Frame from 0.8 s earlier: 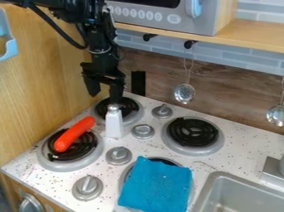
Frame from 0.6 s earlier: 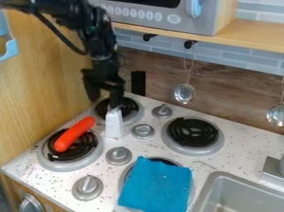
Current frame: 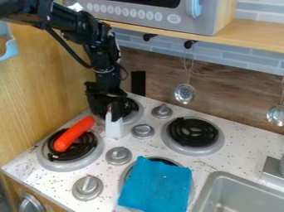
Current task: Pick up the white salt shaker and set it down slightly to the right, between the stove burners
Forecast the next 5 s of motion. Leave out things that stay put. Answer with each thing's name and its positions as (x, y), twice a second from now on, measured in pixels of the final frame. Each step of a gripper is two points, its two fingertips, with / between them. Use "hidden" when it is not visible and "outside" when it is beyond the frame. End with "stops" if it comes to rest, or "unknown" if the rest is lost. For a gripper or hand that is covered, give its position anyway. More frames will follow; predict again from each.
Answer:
white salt shaker: (114, 123) (114, 123) (113, 123) (112, 123) (125, 126) (139, 128) (144, 124) (150, 114) (148, 112) (145, 113) (142, 117)
black robot gripper: (95, 114)/(114, 121) (98, 112)/(118, 118) (101, 114)/(118, 119) (101, 115)/(117, 120) (114, 116)/(130, 121) (128, 118)/(143, 123) (134, 115)/(149, 120) (138, 103)/(155, 108) (136, 102)/(152, 108) (132, 103)/(148, 109) (130, 107)/(146, 114)

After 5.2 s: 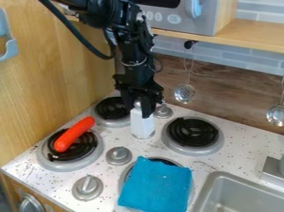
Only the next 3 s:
white salt shaker: (142, 120) (135, 129) (135, 139) (141, 136) (145, 135) (148, 137) (147, 138)
black robot gripper: (130, 111)/(146, 118) (124, 118)/(139, 126) (124, 129)/(138, 136) (129, 126)/(144, 133) (133, 125)/(148, 132) (135, 128)/(151, 134) (131, 127)/(151, 135)

